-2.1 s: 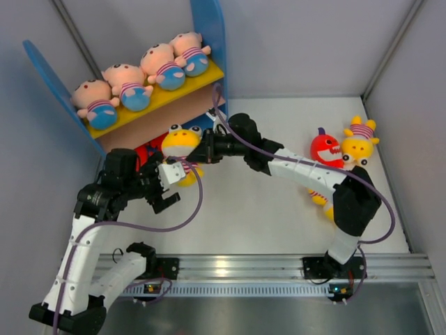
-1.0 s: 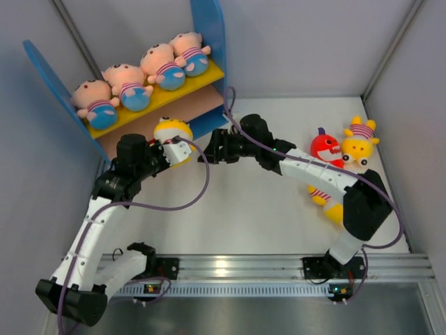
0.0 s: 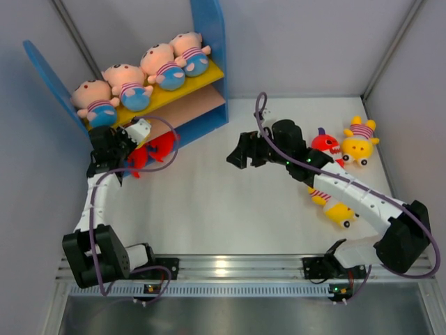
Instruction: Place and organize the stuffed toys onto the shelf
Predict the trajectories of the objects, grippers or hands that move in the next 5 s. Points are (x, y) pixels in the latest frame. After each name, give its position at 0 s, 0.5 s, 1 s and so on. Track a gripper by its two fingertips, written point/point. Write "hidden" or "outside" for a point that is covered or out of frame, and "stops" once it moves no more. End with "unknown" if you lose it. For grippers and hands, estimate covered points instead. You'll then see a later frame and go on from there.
yellow frog plush: (334, 203) (334, 203) (334, 203) (333, 203) (329, 202) (294, 188) (218, 170) (193, 173) (188, 173) (183, 170) (177, 155)
robot's left gripper: (127, 139)/(127, 139) (121, 135)/(133, 145) (123, 140)/(137, 152) (128, 144)/(142, 157) (143, 152)/(156, 166) (152, 158)/(164, 172) (178, 175)/(185, 197) (181, 177)/(187, 198) (184, 187)/(184, 187) (178, 175)/(178, 175) (173, 160)/(173, 160)
robot's right gripper: (228, 158)/(244, 153) (251, 151)/(273, 150) (279, 143)/(303, 146) (332, 149)/(353, 165) (312, 183)/(331, 195) (288, 185)/(289, 185) (209, 184)/(209, 182) (190, 190)/(190, 188) (189, 191)/(188, 189) (204, 196)/(204, 173) (230, 178)/(237, 155)

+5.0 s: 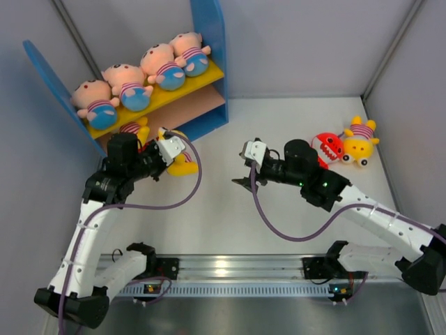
yellow frog plush: (176, 154) (179, 127) (175, 119) (166, 116) (162, 114) stops
yellow frog plush: (359, 142) (359, 142) (359, 142) (359, 142) (359, 142) (359, 142) (359, 142) (352, 141) (301, 122) (251, 131) (216, 169)
robot's left gripper: (173, 159)/(173, 159) (178, 135)/(178, 135) (170, 122)/(170, 122) (157, 120)/(157, 120) (150, 117)/(159, 123) (149, 120)/(163, 131) (155, 129)/(168, 140) (156, 133)/(169, 144) (165, 136)/(177, 147) (164, 146)/(176, 162) (174, 168)/(184, 188)
robot's right gripper: (232, 178)/(239, 154) (244, 180)/(253, 156) (248, 182)/(257, 159) (247, 183)/(256, 160) (249, 180)/(259, 158) (279, 146)/(299, 138) (355, 122)/(370, 137) (359, 140)/(361, 142) (366, 115)/(367, 115) (231, 140)/(231, 139) (219, 174)/(218, 173)

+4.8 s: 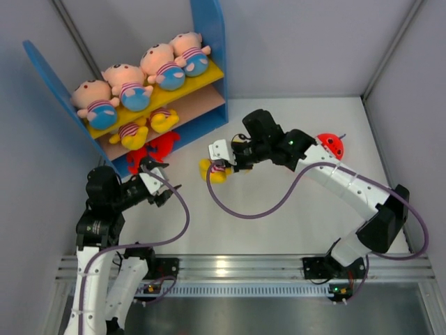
yellow frog plush: (224, 165) (207, 173) (195, 171) (186, 164) (176, 157) (181, 141) (191, 128) (204, 114) (204, 104) (201, 97) (200, 95)
robot's left gripper: (170, 165)/(181, 184) (175, 170)/(185, 190) (180, 178)/(187, 196) (180, 181)/(180, 182) (171, 168)/(171, 168) (175, 144)/(175, 145) (185, 131)/(186, 131) (203, 111)/(204, 111) (201, 110)/(201, 110) (205, 105)/(206, 105) (199, 97)/(209, 105)
robot's right gripper: (222, 166)/(222, 164) (207, 181)/(206, 179) (196, 183)/(195, 182) (192, 186)/(186, 171) (209, 181)/(210, 153) (242, 162)/(255, 138) (251, 161)/(267, 138) (254, 162)/(270, 139) (262, 161)/(279, 138) (263, 163)/(280, 142) (263, 164)/(281, 144)

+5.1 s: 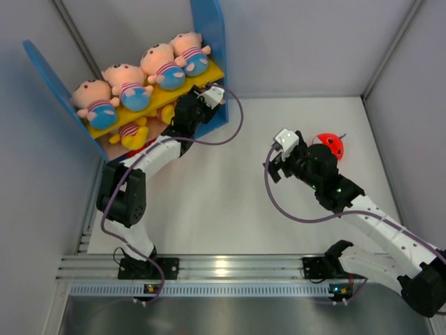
red shark plush: (319, 153) (319, 153) (316, 154) (274, 147) (227, 140) (199, 153) (198, 148) (207, 145) (210, 130) (206, 126) (205, 124)
robot's left gripper: (196, 96)/(209, 105) (198, 104)/(213, 118) (193, 122)/(207, 138) (181, 161)/(193, 179) (190, 162)/(193, 186) (197, 169)/(195, 189) (196, 171)/(196, 171) (203, 151)/(203, 151) (208, 134)/(208, 134) (206, 131)/(206, 131) (202, 129)/(210, 141)
robot's right gripper: (264, 162)/(283, 143) (306, 143)/(329, 149) (322, 156)/(339, 166) (306, 143)/(307, 143) (235, 136)/(235, 136) (207, 149)/(208, 149) (200, 148)/(214, 145) (257, 153)/(276, 155) (272, 148)/(292, 150) (279, 147)/(300, 149) (280, 148)/(300, 150)

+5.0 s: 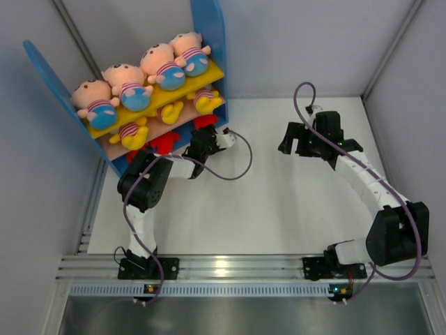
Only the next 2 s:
robot's left gripper: (202, 129)/(210, 141) (210, 144)/(217, 158) (192, 149)/(203, 164) (129, 200)/(148, 209) (97, 214)/(122, 212)
robot's right gripper: (280, 148)/(300, 150) (279, 148)/(298, 150) (280, 145)/(300, 146) (287, 165)/(309, 167) (291, 164)/(313, 166)

